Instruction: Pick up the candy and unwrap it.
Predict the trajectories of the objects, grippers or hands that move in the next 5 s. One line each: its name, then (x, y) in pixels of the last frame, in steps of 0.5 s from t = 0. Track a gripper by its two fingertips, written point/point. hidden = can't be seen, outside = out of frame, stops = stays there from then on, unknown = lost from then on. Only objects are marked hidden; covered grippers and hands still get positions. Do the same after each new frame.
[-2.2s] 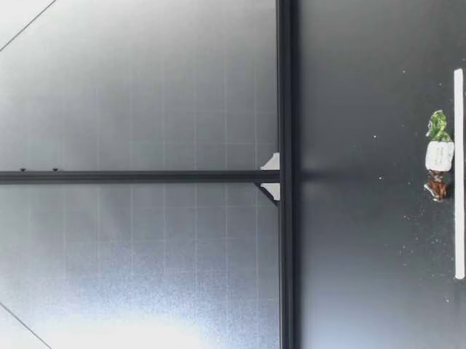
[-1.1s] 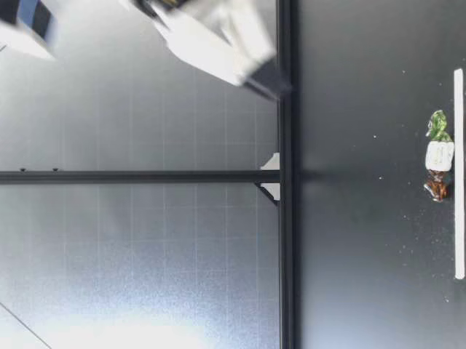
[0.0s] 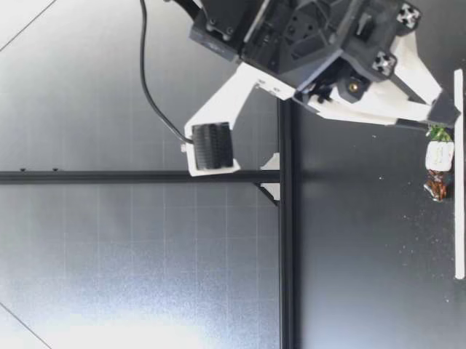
candy in green, white and brown wrapper: (439, 156) (441, 153) (264, 172) (238, 185) (212, 199) (191, 211) (182, 211) (176, 208) (173, 206) stops
robot's left gripper: outside outside outside (174, 284)/(193, 305) (173, 250)/(194, 265) (181, 249)/(186, 253) (181, 268)/(181, 268) (170, 263)/(170, 263) (167, 258)/(167, 258) (161, 253)/(161, 253) (163, 253)/(163, 253)
robot's right gripper: (436, 116)/(402, 119) (423, 115)/(420, 115) (244, 134)/(243, 134) (178, 151)/(178, 151) (184, 170)/(184, 170) (182, 172)/(182, 172) (174, 156)/(174, 156) (162, 158)/(162, 158) (169, 147)/(169, 147) (164, 154)/(164, 154) (156, 160)/(158, 159)

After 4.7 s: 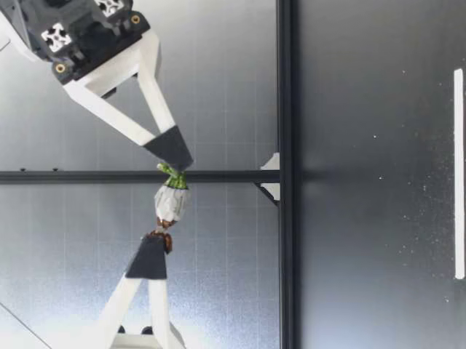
candy in green, white and brown wrapper: (170, 204) (177, 205) (172, 206) (161, 208) (156, 209) (158, 210) (160, 211) (163, 208) (166, 206) (171, 202) (178, 201)
robot's left gripper: (161, 253)/(161, 253) (164, 254)/(164, 254) (161, 263)/(161, 263) (146, 265)/(146, 265) (144, 264)/(144, 264) (144, 265)/(144, 265) (156, 269)/(157, 270) (151, 260)/(173, 275) (198, 256)/(176, 268) (192, 226)/(171, 231) (230, 221)/(218, 217)
robot's right gripper: (162, 156)/(162, 156) (166, 153)/(169, 153) (39, 148)/(77, 151) (68, 197)/(124, 187) (97, 202)/(139, 194) (121, 199)/(126, 198) (123, 200)/(123, 200) (122, 198)/(122, 198) (128, 193)/(128, 193) stops

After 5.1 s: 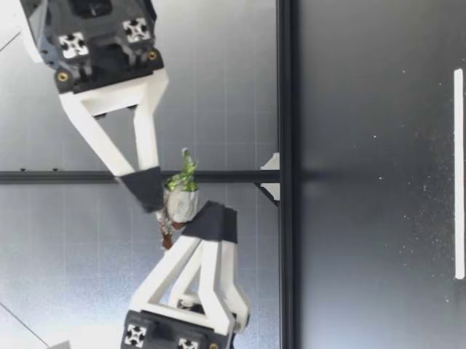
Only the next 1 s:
robot's left gripper: (230, 221)/(218, 217) (201, 232)/(186, 243) (199, 212)/(187, 213)

